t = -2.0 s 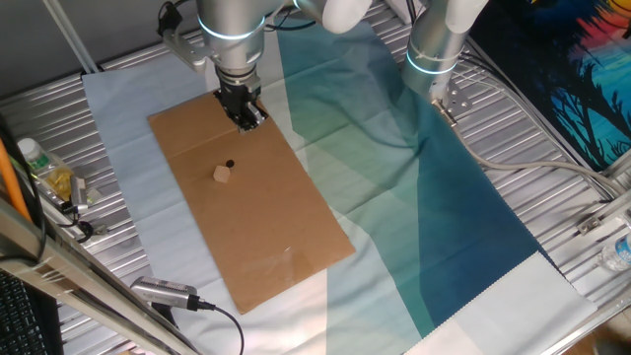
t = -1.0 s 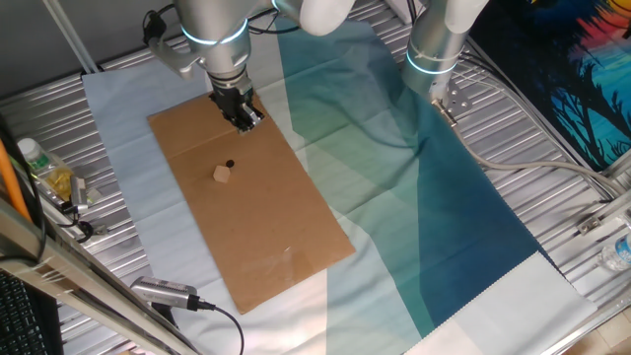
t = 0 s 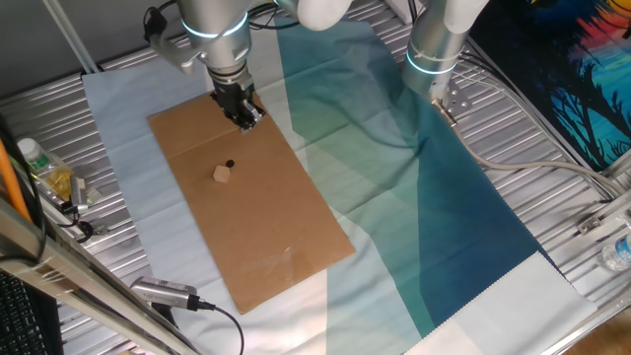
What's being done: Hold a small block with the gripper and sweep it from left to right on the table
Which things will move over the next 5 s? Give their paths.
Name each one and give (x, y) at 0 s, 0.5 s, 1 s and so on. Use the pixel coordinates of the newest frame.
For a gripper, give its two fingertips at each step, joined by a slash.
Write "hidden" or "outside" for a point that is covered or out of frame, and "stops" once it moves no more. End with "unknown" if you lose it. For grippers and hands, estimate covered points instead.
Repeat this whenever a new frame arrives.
gripper: (242, 133)/(242, 133) (239, 133)/(239, 133) (220, 143)/(220, 143) (215, 149)/(215, 149) (213, 153)/(213, 153) (212, 156)/(212, 156) (215, 159)/(210, 157) (222, 168)/(204, 159) (227, 169)/(199, 160) (227, 174)/(199, 166) (228, 181)/(200, 173)

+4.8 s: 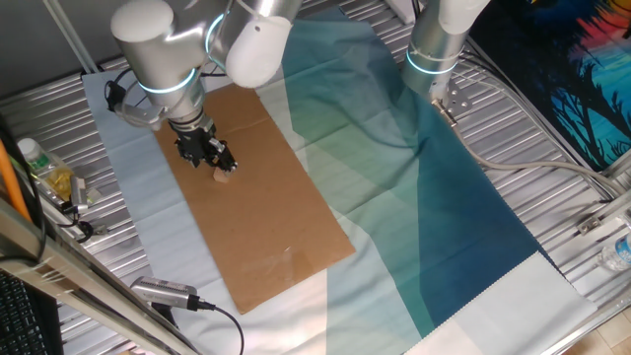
gripper: (228, 177)/(200, 169) (229, 181)/(201, 174) (229, 183)/(202, 176) (227, 183)/(206, 177) (228, 181)/(208, 175) (231, 179)/(210, 174) (230, 178)/(214, 173) (227, 177)/(217, 175) (226, 177)/(217, 174) (224, 176)/(216, 172) (223, 173)/(215, 168)

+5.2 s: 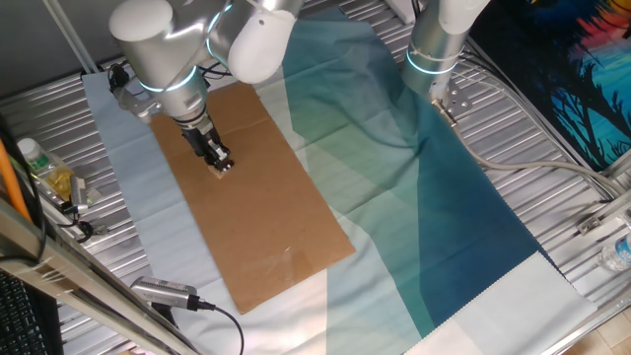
small wooden block: (219, 170) (227, 181) (237, 198) (245, 213) (252, 223) (255, 227) (255, 230) stops
gripper: (224, 174)/(217, 168) (231, 184)/(224, 178) (241, 201)/(234, 194) (249, 219)/(243, 211) (255, 228)/(250, 219) (258, 233)/(252, 225) stops

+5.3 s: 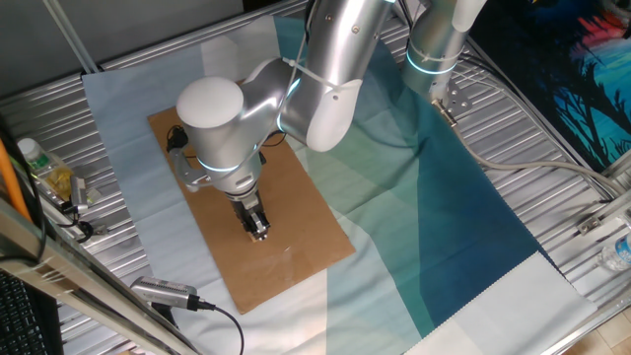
gripper: (259, 237)/(254, 229) (259, 237)/(254, 229) (259, 237)/(254, 229) (261, 239)/(252, 227) (260, 239)/(252, 227) (261, 234)/(252, 222) (262, 230)/(253, 218) (259, 224)/(250, 212) (246, 202)/(240, 195) (240, 180)/(237, 177) (236, 158)/(236, 158)

